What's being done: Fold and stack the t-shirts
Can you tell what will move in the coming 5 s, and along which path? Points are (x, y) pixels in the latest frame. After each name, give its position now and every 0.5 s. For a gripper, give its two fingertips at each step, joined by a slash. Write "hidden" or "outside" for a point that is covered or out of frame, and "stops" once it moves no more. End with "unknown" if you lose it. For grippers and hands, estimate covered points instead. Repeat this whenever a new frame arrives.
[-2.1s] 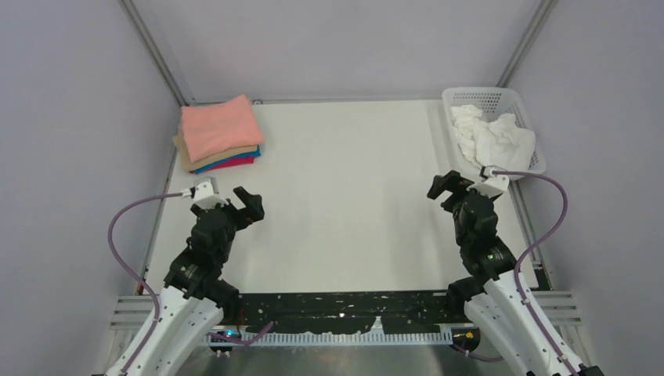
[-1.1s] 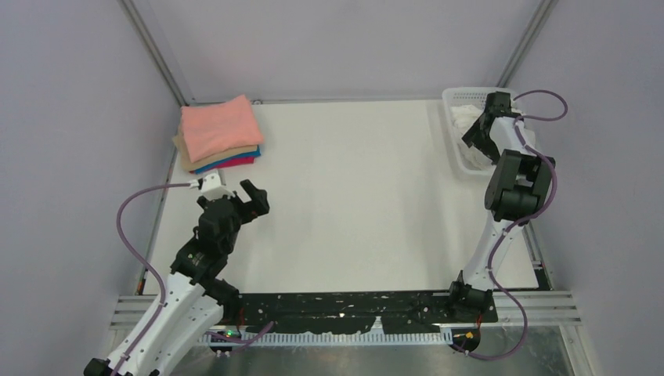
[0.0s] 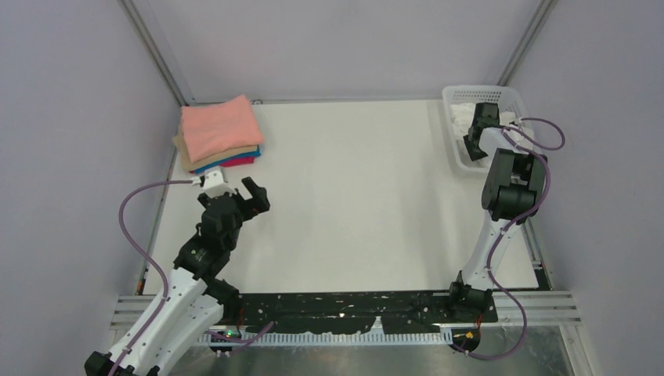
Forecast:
white printed t-shirt: (491, 136) (490, 134) (484, 125) (380, 100) (336, 194) (331, 214) stops
robot's left gripper: (234, 198)/(263, 188) (234, 198)/(263, 188) (236, 198)/(265, 188) (235, 200)/(263, 189) (223, 210)/(251, 194) (232, 222)/(260, 205) (235, 236)/(260, 218) (236, 236)/(260, 217) (239, 235)/(263, 217) (245, 233)/(270, 217) (255, 224)/(271, 215)
robot's right gripper: (470, 146)/(474, 156) (472, 149)/(473, 150) (491, 85)/(492, 86) (402, 34)/(403, 33) (373, 145)/(396, 141) (369, 180)/(398, 172) (299, 247)/(312, 222) (308, 239)/(317, 223) (312, 222)/(313, 220) (352, 189)/(354, 188) (369, 182)/(371, 181)

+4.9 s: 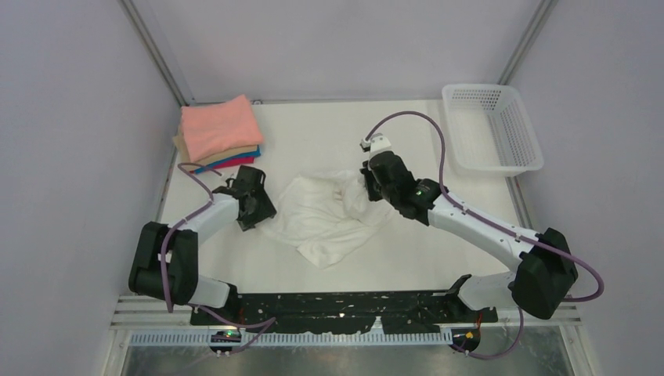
white printed t-shirt: (330, 215) (331, 216) (306, 178) (351, 191) (342, 225) (334, 217) (337, 210) stops
robot's left gripper: (255, 225)/(271, 215) (265, 219)/(266, 219) (219, 154)/(219, 153) (139, 162)/(140, 162) (127, 167)/(128, 167) (235, 130)/(236, 130) (257, 136)/(258, 136) (257, 128)/(263, 127) (250, 131)/(277, 123) (256, 162)/(285, 154) (262, 173)/(290, 166)
robot's right gripper: (367, 184)/(369, 183) (376, 175)/(378, 175) (417, 125)/(419, 124) (536, 110)/(539, 108) (580, 109)/(584, 107) (421, 102)/(423, 101) (389, 125)/(390, 124) (384, 115)/(398, 103) (383, 106)/(407, 93) (385, 124)/(412, 116) (385, 143)/(404, 129)

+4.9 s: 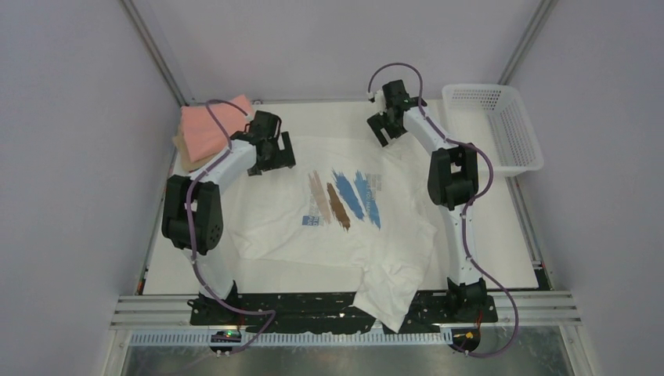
robot's left gripper: (263, 172)/(290, 165) (261, 175)/(288, 168) (260, 180)/(287, 172) (261, 185)/(288, 177) (257, 182)/(285, 174) (248, 225)/(276, 213) (253, 235)/(281, 223) (262, 229)/(290, 218) (243, 244)/(271, 231) (214, 257)/(239, 238) (219, 258)/(237, 241)
robot's right gripper: (385, 143)/(406, 129) (388, 143)/(399, 132) (399, 131)/(402, 129) (419, 113)/(431, 106) (404, 112)/(430, 103) (382, 153)/(411, 150) (380, 206)/(407, 205) (382, 206)/(409, 206) (387, 206)/(415, 207) stops

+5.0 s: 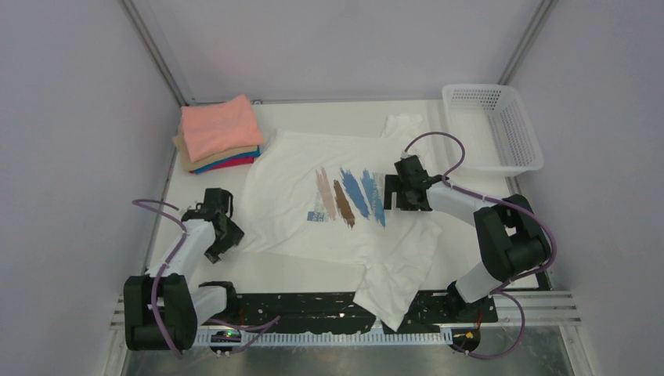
white printed t-shirt: (344, 204) (344, 204) (344, 204) (344, 204) (344, 205) (340, 210) (340, 210) (339, 198) (337, 189) stops
robot's left gripper: (219, 257)/(235, 242) (232, 244)/(233, 244) (232, 245)/(232, 245) (231, 245)/(232, 245) (230, 245)/(231, 244) (229, 262)/(229, 262) (229, 259)/(229, 258) (228, 229)/(229, 228) (233, 210)/(233, 210) (235, 198)/(235, 197) (238, 197)/(239, 196)
robot's right gripper: (389, 205)/(417, 207) (395, 200)/(423, 201) (371, 263)/(396, 248) (388, 326)/(399, 310) (399, 319)/(400, 317) (413, 321)/(414, 319) (404, 290)/(405, 289) (405, 227)/(406, 227) (405, 192)/(407, 192) (405, 179)/(407, 178) (404, 178)/(406, 177)

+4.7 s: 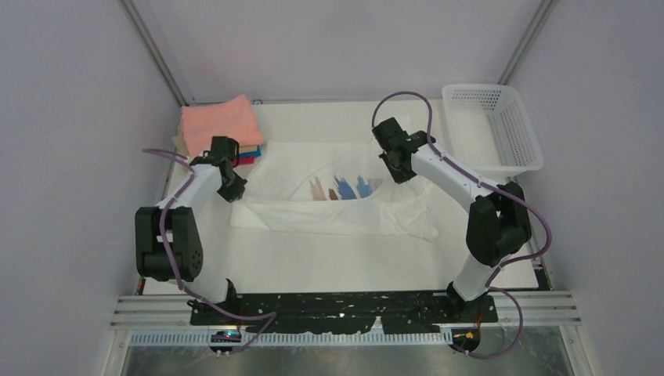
white printed t-shirt: (337, 185) (337, 185) (337, 185) (337, 185) (337, 185) (337, 185) (338, 189) (339, 201) (340, 215) (341, 222) (341, 223)
robot's left gripper: (238, 197)/(238, 196) (227, 206)/(247, 187) (229, 207)/(252, 188) (238, 218)/(263, 200) (239, 218)/(263, 201) (244, 213)/(269, 196) (249, 220)/(274, 205) (247, 240)/(272, 225) (246, 251)/(271, 234) (237, 278)/(262, 259) (232, 223)/(260, 205)
robot's right gripper: (407, 178)/(408, 177) (392, 169)/(408, 165) (395, 181)/(423, 184) (373, 194)/(396, 198) (352, 156)/(374, 160) (379, 196)/(406, 199) (393, 214)/(419, 220) (396, 237)/(423, 243) (397, 253)/(424, 260) (401, 258)/(429, 266) (407, 207)/(436, 215)

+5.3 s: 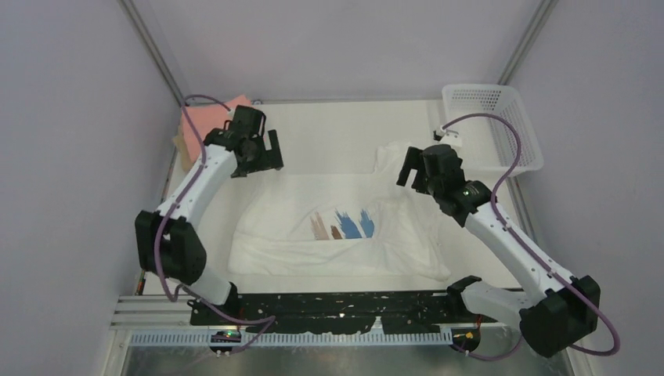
robot's left gripper: (248, 175)/(278, 167) (255, 171)/(275, 170) (257, 168)/(274, 167) (257, 173)/(271, 171) (261, 179)/(273, 175) (262, 175)/(268, 173) (263, 176)/(264, 176) (262, 170)/(262, 170) stops
robot's right gripper: (402, 174)/(432, 180) (397, 133)/(423, 141) (394, 128)/(418, 137) (392, 130)/(414, 139) (391, 135)/(414, 144) (392, 135)/(415, 144) (394, 136)/(417, 144) (390, 129)/(414, 134) (399, 140)/(417, 144) (396, 142)/(411, 147) (403, 145)/(404, 145)

